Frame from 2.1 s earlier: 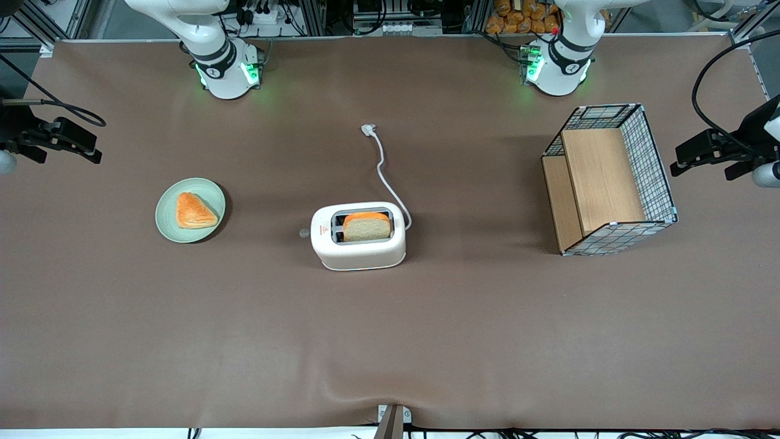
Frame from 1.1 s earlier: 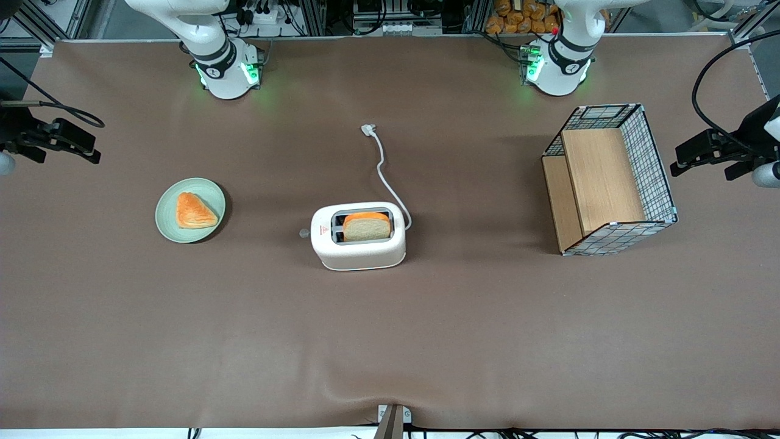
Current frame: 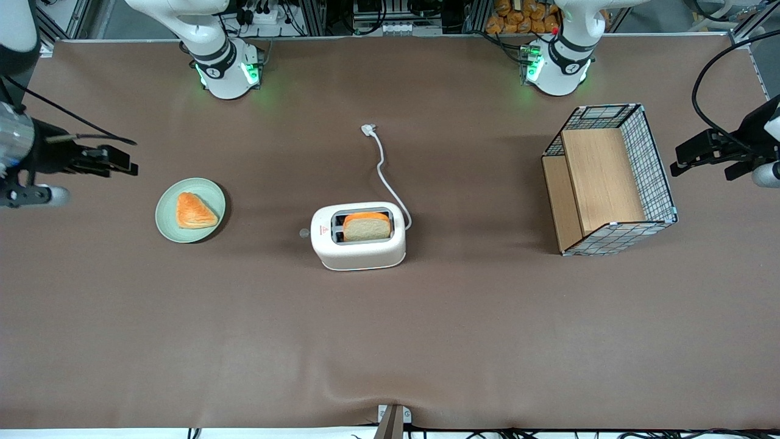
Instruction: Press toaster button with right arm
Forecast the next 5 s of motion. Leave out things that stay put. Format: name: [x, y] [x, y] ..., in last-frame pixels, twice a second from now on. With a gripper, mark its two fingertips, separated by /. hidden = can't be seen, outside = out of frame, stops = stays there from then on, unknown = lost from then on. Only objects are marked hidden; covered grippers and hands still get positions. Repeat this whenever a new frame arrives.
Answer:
gripper: [112, 173]/[138, 171] [182, 188]/[182, 188] [230, 211]/[231, 211] [266, 223]/[266, 223] [285, 229]/[285, 229] [298, 232]/[298, 232] [303, 230]/[304, 230] [306, 231]/[306, 231] [307, 233]/[307, 233] stops

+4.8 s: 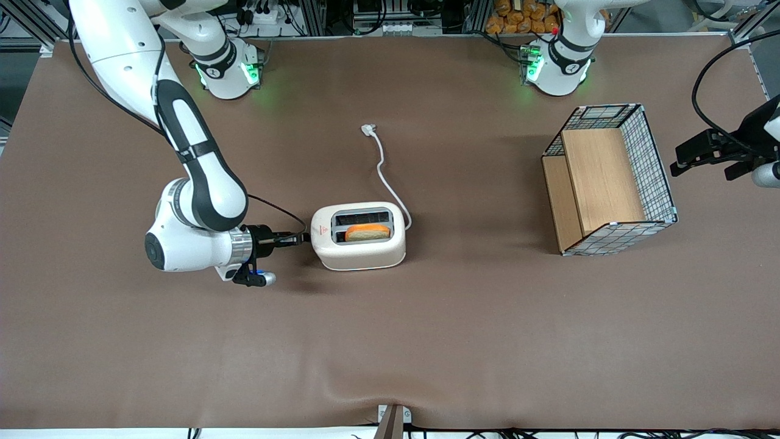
gripper: [308, 236]/[308, 236] [309, 238]/[309, 238] [308, 239]/[308, 239] [308, 239]/[308, 239] [308, 239]/[308, 239] [308, 239]/[309, 239] [309, 238]/[309, 238] [308, 238]/[309, 238] [293, 235]/[301, 235] [244, 242]/[273, 239] [185, 247]/[218, 243]

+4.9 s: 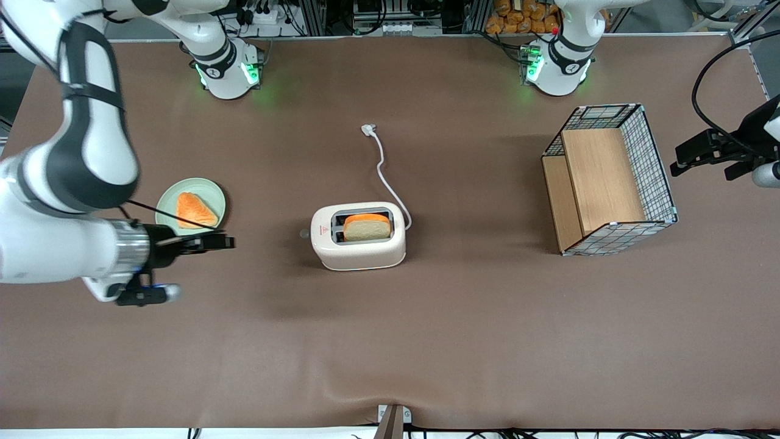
gripper: [200, 247]/[233, 242] [107, 231]/[151, 227] [47, 176]/[101, 180] [65, 155]/[117, 163] [59, 151]/[109, 160] [26, 141]/[78, 150] stops

